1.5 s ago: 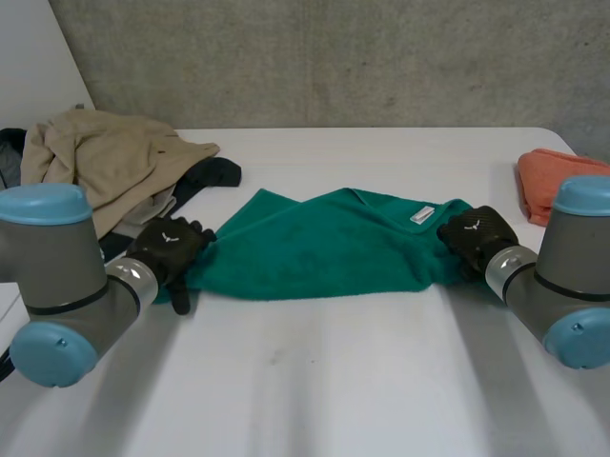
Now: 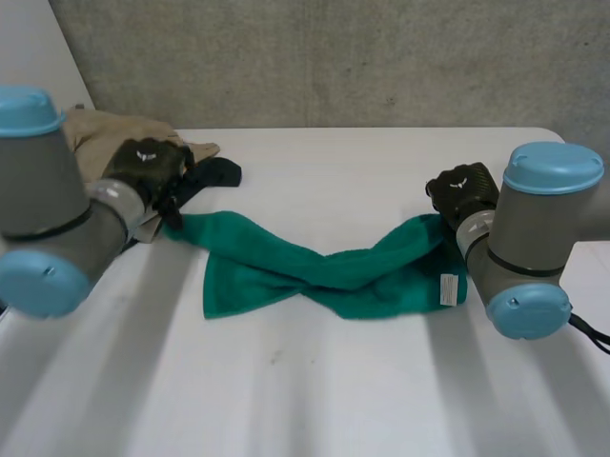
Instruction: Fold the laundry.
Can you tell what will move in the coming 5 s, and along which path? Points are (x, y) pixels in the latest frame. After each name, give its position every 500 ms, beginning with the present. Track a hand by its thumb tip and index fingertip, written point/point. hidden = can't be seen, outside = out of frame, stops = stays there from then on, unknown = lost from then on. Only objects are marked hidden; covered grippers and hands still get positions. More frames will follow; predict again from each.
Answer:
green towel: (324, 270) (322, 270) (322, 269) (324, 268) (328, 264) (346, 268) (358, 219) (335, 52) (340, 223) (346, 225) (345, 225)
left robot hand: (176, 226)/(190, 164) (207, 302)/(230, 245) (224, 306)/(247, 256) (231, 291)/(254, 248) (240, 295)/(264, 249) (203, 254)/(222, 225) (164, 211)/(177, 200) outside (174, 196)/(179, 182) (177, 165)/(180, 152) (175, 161)/(177, 151)
right robot hand: (450, 233)/(436, 211) (454, 251)/(436, 229) (452, 259)/(434, 234) (456, 258)/(438, 233) (457, 259)/(440, 233) (485, 248)/(463, 225) (511, 196)/(488, 176) (493, 77)/(482, 52) (447, 280)/(424, 230) (462, 317)/(451, 264) (459, 297)/(450, 257)

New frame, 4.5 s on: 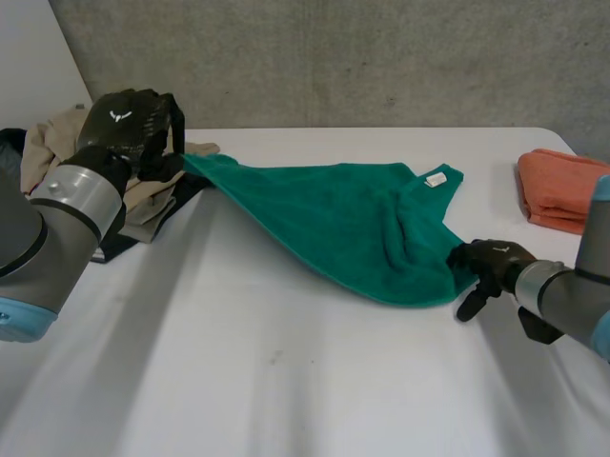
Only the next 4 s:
green towel: (346, 225) (345, 225) (342, 230) (329, 253) (334, 257) (332, 255) (330, 253) (352, 229) (374, 205)
left robot hand: (177, 165)/(180, 152) (175, 161)/(177, 151) (152, 213)/(158, 203) (162, 236)/(171, 227) (160, 240)/(170, 229) (162, 228)/(172, 219) (160, 229)/(171, 220) (160, 178)/(170, 169) (160, 126)/(170, 118)
right robot hand: (462, 317)/(451, 264) (459, 297)/(450, 257) (507, 282)/(494, 263) (480, 271)/(467, 225) (505, 320)/(504, 269) (510, 348)/(495, 289) (479, 318)/(476, 289) (516, 234)/(506, 211) (553, 150)/(537, 133)

